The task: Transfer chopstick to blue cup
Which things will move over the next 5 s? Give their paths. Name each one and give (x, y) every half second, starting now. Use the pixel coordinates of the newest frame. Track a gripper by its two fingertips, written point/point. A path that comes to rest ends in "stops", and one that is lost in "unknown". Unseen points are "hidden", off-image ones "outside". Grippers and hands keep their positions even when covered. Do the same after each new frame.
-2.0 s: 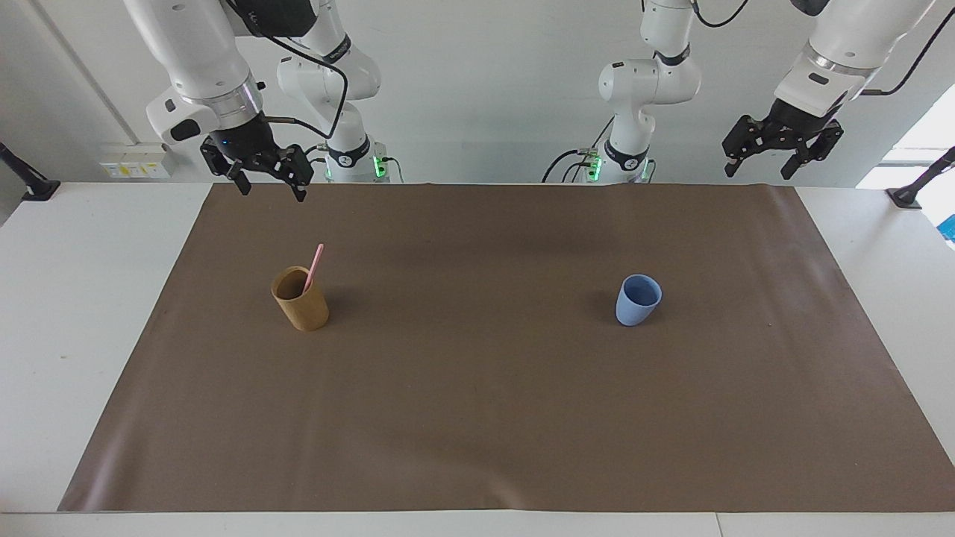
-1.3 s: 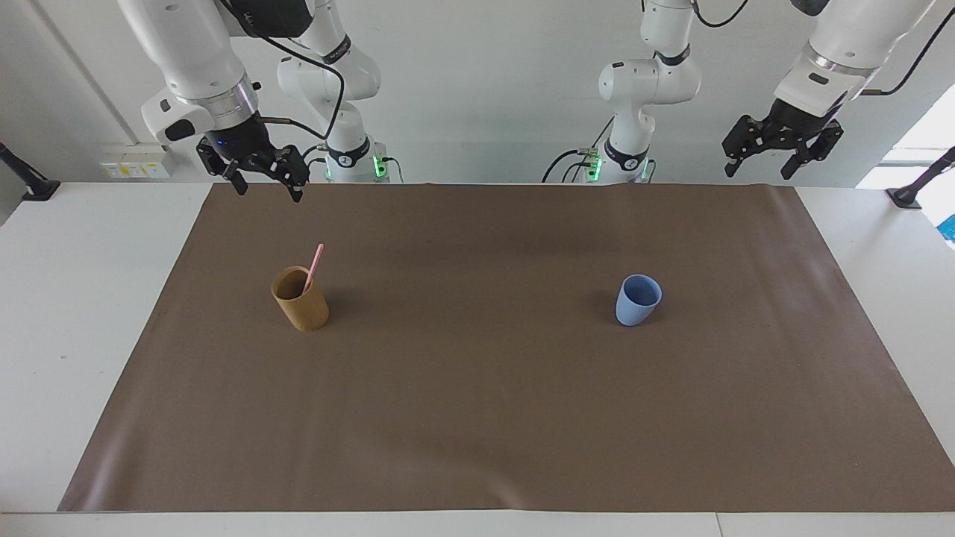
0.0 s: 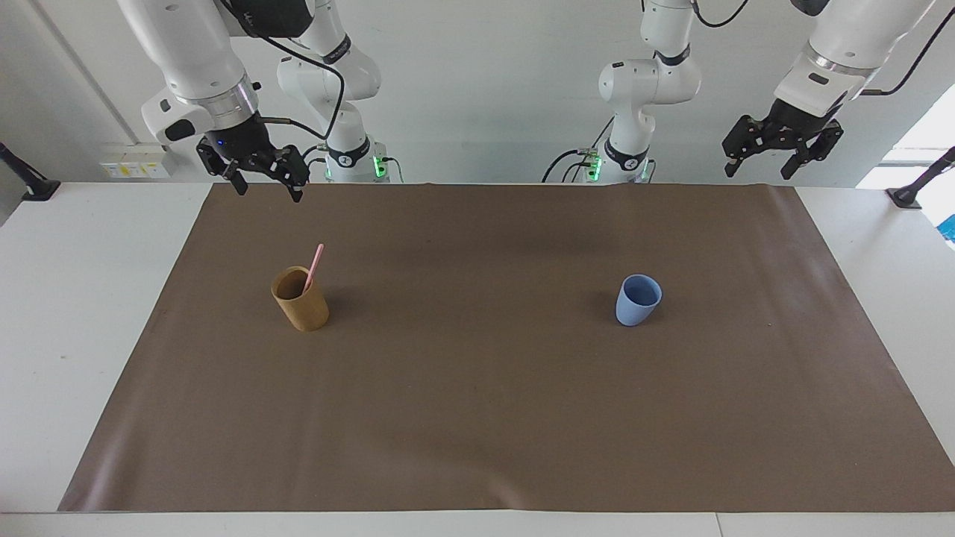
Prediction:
robot's left gripper: (733, 173)/(786, 174) (733, 173)/(786, 174) (733, 173)/(786, 174) (733, 173)/(786, 174) (733, 173)/(786, 174) (733, 172)/(786, 174) (726, 199)/(776, 200) (686, 247)/(729, 245) (650, 292)/(690, 287) (647, 304)/(682, 299) (658, 304)/(662, 303)
robot's right gripper: (246, 191)/(297, 198) (246, 191)/(297, 198) (246, 191)/(297, 198) (230, 190)/(280, 198) (234, 192)/(285, 200) (239, 200)/(289, 207) (261, 217)/(312, 222) (271, 230)/(320, 235) stops

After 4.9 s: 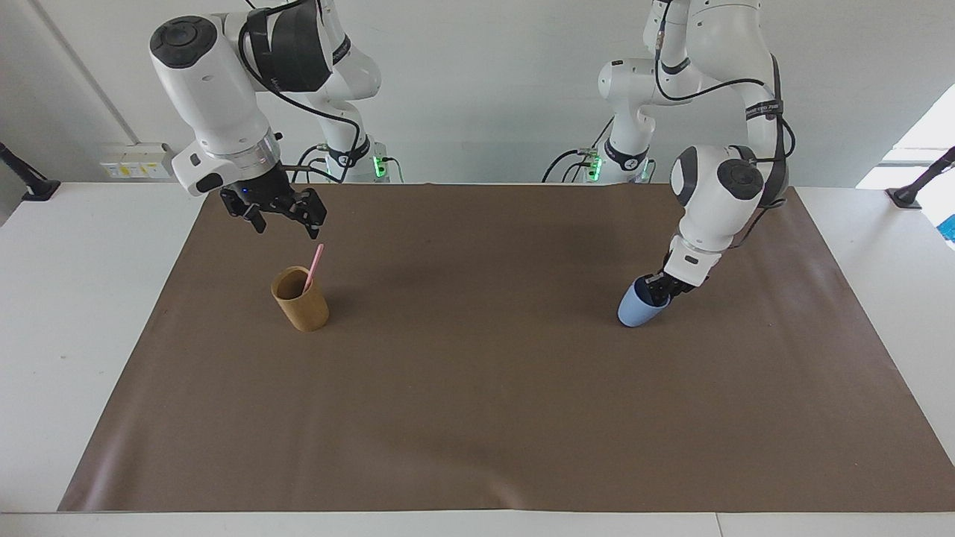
blue cup: (643, 301) (642, 300) (587, 281) (520, 288) (489, 291) stops
robot's left gripper: (655, 304)/(667, 302) (657, 300)/(659, 300) (602, 278)/(604, 278) (519, 289)/(522, 289) (502, 289)/(504, 289) (492, 297)/(512, 293) (515, 289)/(556, 281) (593, 253)/(638, 247) (677, 244)/(724, 242) (715, 217)/(765, 215) (721, 191)/(773, 190)
robot's right gripper: (265, 229)/(314, 235) (264, 229)/(313, 235) (264, 229)/(313, 235) (264, 229)/(313, 235) (264, 229)/(313, 235) (264, 229)/(313, 235) (264, 229)/(313, 235) (258, 228)/(308, 234) (282, 254)/(331, 257) (302, 254)/(343, 254) (313, 253)/(325, 253)

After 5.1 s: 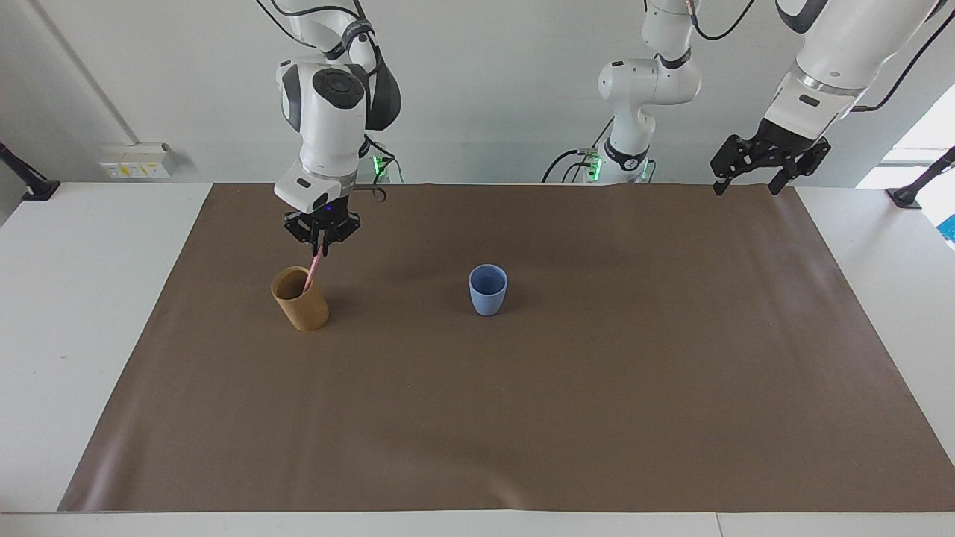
pink chopstick: (309, 280) (307, 280) (292, 264) (315, 245) (394, 242) (466, 232) (482, 240) (489, 253) (494, 262) stops
robot's left gripper: (722, 191)/(773, 190) (722, 191)/(773, 190) (742, 195)/(793, 194) stops
robot's right gripper: (314, 253)/(324, 253) (310, 251)/(315, 251) (290, 227)/(295, 227) (304, 201)/(309, 201) (380, 199)/(385, 199) (472, 187)/(477, 187) (476, 197)/(481, 197) (483, 211)/(488, 211) (478, 213)/(501, 212) (456, 209)/(499, 207) (397, 192)/(444, 196)

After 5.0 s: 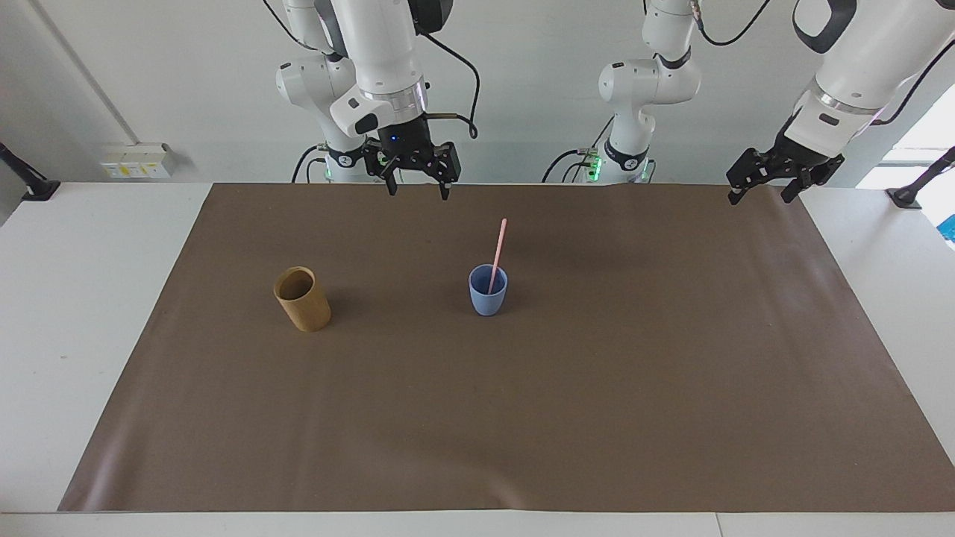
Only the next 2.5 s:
robot's right gripper: (396, 192)/(443, 196) (348, 196)/(398, 202) (319, 191)/(370, 197) (285, 177)/(339, 183) (248, 181)/(300, 189) (251, 175)/(303, 182)

